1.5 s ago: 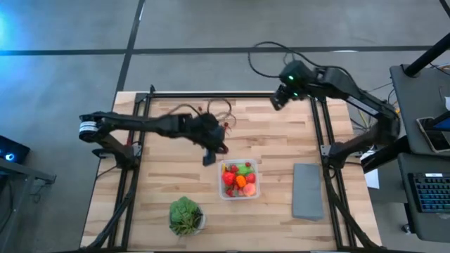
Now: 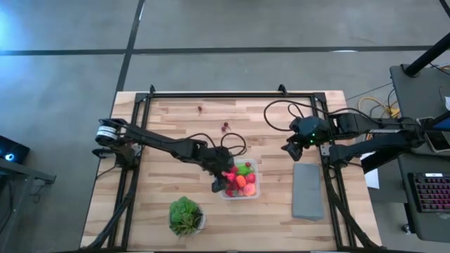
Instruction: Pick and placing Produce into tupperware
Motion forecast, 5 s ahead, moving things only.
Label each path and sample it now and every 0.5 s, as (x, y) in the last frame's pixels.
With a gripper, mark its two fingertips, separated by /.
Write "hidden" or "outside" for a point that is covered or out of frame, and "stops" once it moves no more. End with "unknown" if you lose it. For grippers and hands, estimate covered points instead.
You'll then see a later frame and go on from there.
robot's left gripper: (231, 173)/(232, 182) (210, 132)/(214, 141) (195, 106)/(200, 113) (190, 106)/(195, 114) (186, 105)/(191, 112) stops
robot's right gripper: (282, 148)/(287, 141) (277, 145)/(282, 138) (262, 132)/(269, 128) (239, 128)/(246, 126) (225, 124)/(232, 121) (223, 123)/(229, 120) (226, 124)/(230, 122) (228, 126)/(232, 123) stops

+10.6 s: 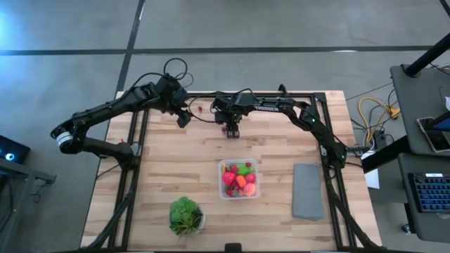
dark red cherry: (224, 129) (224, 129) hidden (224, 129) (224, 129) (224, 129) (224, 129) (224, 129) (228, 128) (234, 127) (234, 127)
robot's left gripper: (188, 106)/(193, 114) (189, 107)/(193, 115) (179, 100)/(184, 108) (176, 107)/(182, 114) (198, 115)/(203, 122) (213, 124)/(217, 131) (222, 123)/(226, 130) (216, 119)/(220, 127) (219, 121)/(224, 128) (227, 122)/(231, 129) (222, 113)/(226, 120)
robot's right gripper: (229, 129)/(229, 122) (232, 122)/(232, 117) (221, 126)/(221, 125) (220, 113)/(220, 113) (241, 78)/(241, 78) (250, 80)/(250, 80) (251, 82)/(251, 82) stops

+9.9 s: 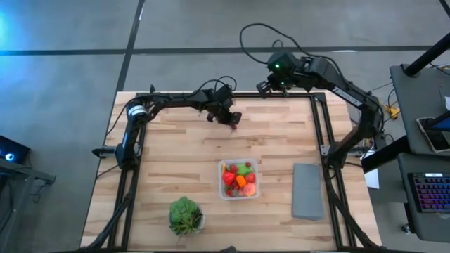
dark red cherry: (234, 127) (234, 127) (234, 127) (234, 127) (235, 128) (237, 129) (238, 130) (239, 130) (244, 132) (248, 134) (248, 134)
dark red cherry: (231, 124) (231, 124) (231, 124) (231, 124) (236, 124) (242, 124) (243, 122) stops
robot's left gripper: (234, 124)/(234, 124) (228, 123)/(229, 123) (228, 123)/(228, 123) (229, 122)/(229, 122) (230, 124)/(230, 124) (247, 125)/(248, 125) (231, 121)/(232, 121) (232, 127)/(233, 127) (236, 128)/(237, 128) (246, 133)/(246, 133) (223, 117)/(223, 117)
robot's right gripper: (269, 80)/(269, 80) (274, 82)/(274, 82) (276, 88)/(276, 88) (278, 86)/(278, 86) (279, 85)/(279, 85) (278, 87)/(278, 87) (279, 87)/(279, 87) (279, 87)/(279, 87) (280, 87)/(280, 87) (281, 87)/(281, 87) (272, 111)/(272, 111)

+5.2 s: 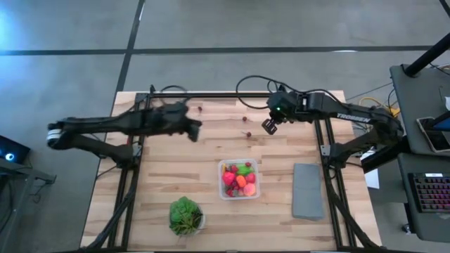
dark red cherry: (248, 134) (248, 134) (248, 134) hidden hidden hidden hidden hidden hidden (246, 185) (246, 185)
robot's left gripper: (202, 121)/(203, 121) (183, 127)/(184, 128) (176, 122)/(182, 127) (176, 122)/(182, 126) (176, 121)/(182, 125) (177, 122)/(183, 126) (177, 122)/(183, 126) (177, 122)/(183, 126) (177, 122)/(183, 126) (179, 124)/(185, 129) (186, 116)/(192, 118)
robot's right gripper: (270, 113)/(270, 113) (254, 121)/(254, 121) (253, 129)/(256, 128) (250, 141)/(255, 134) (249, 138)/(251, 130) (246, 139)/(249, 131) (248, 137)/(249, 134) (248, 140)/(250, 137) (248, 178)/(248, 173) (239, 158)/(242, 148) (238, 133)/(244, 124)

